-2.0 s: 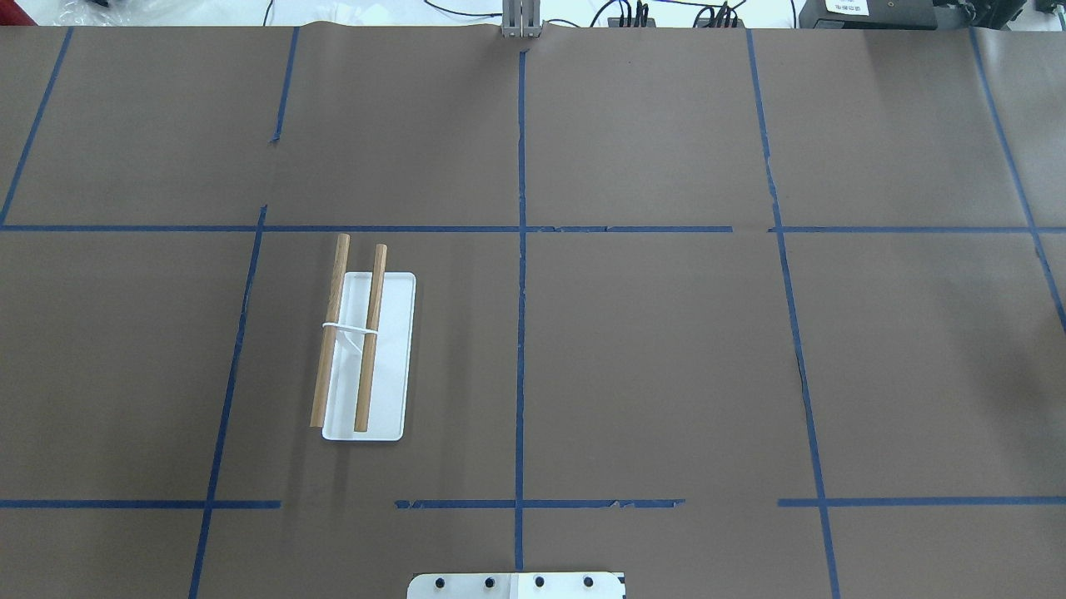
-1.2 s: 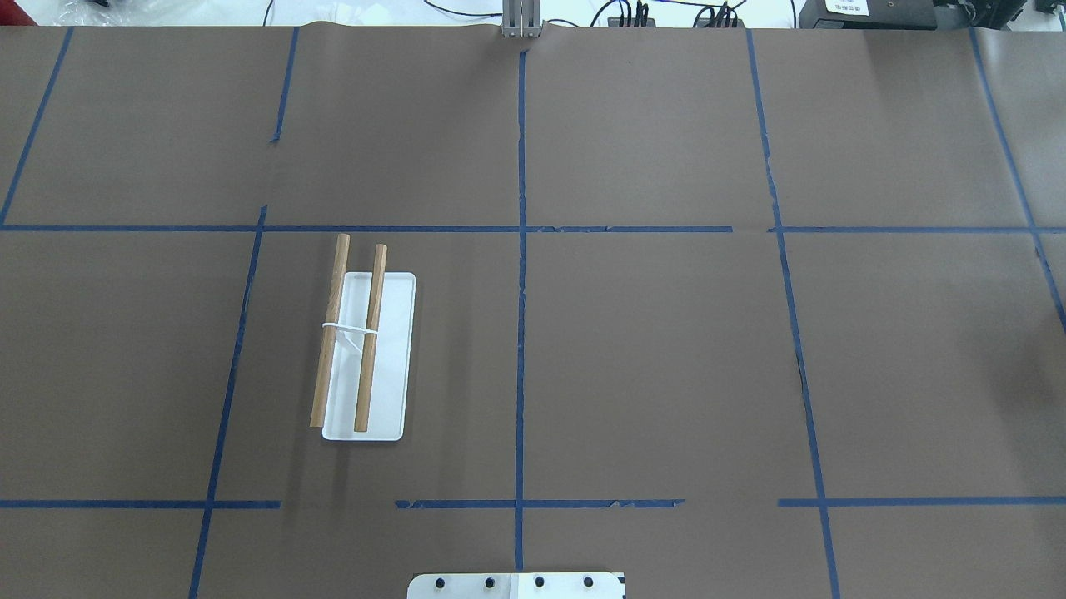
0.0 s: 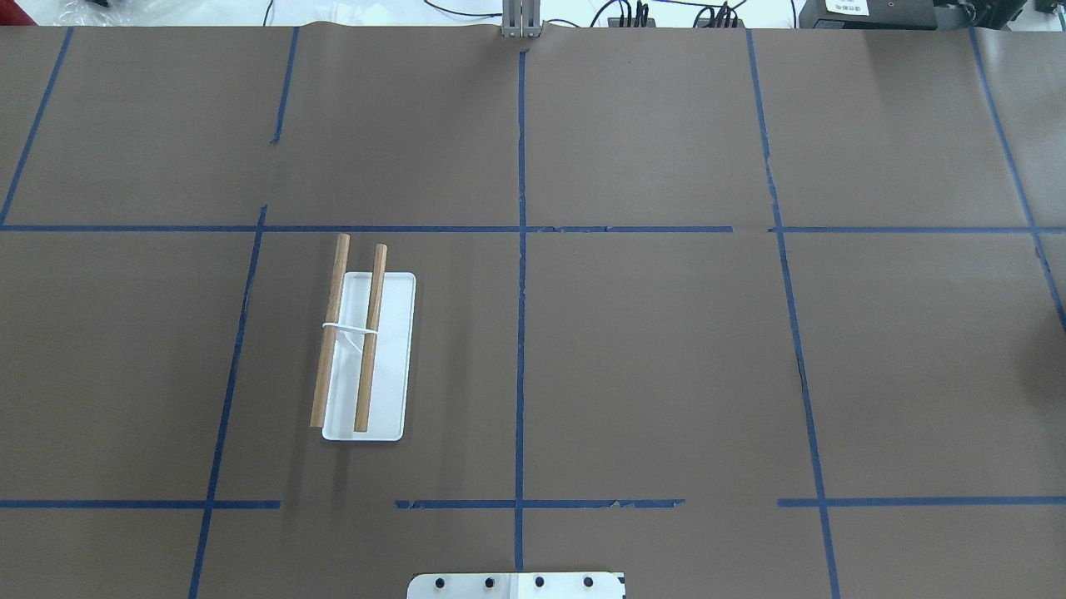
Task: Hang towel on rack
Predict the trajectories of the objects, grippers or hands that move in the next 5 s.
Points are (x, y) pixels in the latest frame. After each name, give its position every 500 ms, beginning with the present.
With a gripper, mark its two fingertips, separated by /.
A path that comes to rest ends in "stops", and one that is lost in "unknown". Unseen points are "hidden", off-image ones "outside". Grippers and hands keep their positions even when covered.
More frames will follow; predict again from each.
purple towel: hidden hidden hidden (1024, 264) (888, 180) (756, 179) (657, 201) (602, 208) (577, 206) (571, 201) (568, 200)
robot's left gripper: outside outside outside outside outside/(15, 72) (150, 78)/(211, 41) (355, 144)/(410, 83) (446, 183)/(485, 114) (481, 192)/(509, 118) (505, 199)/(530, 125) (517, 210)/(540, 139)
robot's right gripper: outside outside outside (1064, 180)/outside (922, 130)/(923, 130) (784, 126)/(785, 126) (671, 151)/(672, 151) (613, 156)/(614, 156) (594, 152)/(596, 152) (581, 147)/(583, 148) (581, 147)/(582, 147)

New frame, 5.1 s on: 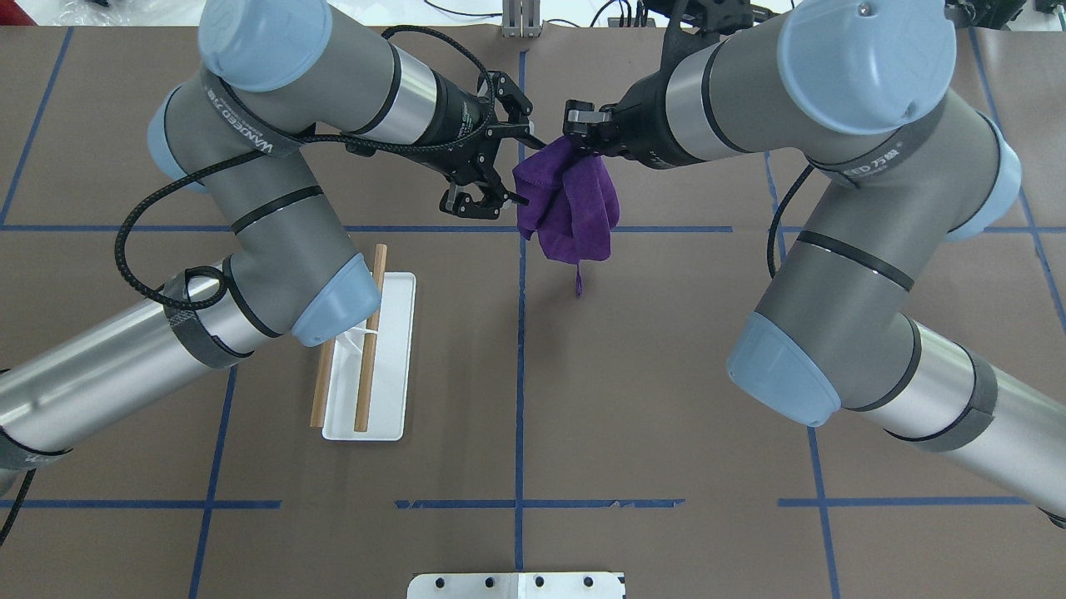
purple towel: (568, 200) (565, 202) (543, 220) (508, 247) (431, 280) (375, 280) (373, 285) stops
robot's left gripper: (519, 207)/(541, 142) (535, 178)/(536, 173) (531, 173)/(532, 171) (478, 201)/(479, 199) (391, 218)/(392, 216) (283, 228)/(285, 226) (231, 240)/(232, 239) (204, 249)/(230, 234) (89, 236)/(142, 236) outside outside
robot's right gripper: (581, 147)/(582, 147) (583, 151)/(584, 151) (582, 163)/(610, 168) (641, 191)/(713, 192) (764, 189)/(835, 167) (908, 170)/(967, 135) (964, 162)/(1020, 126) (983, 162)/(1039, 129) outside outside outside

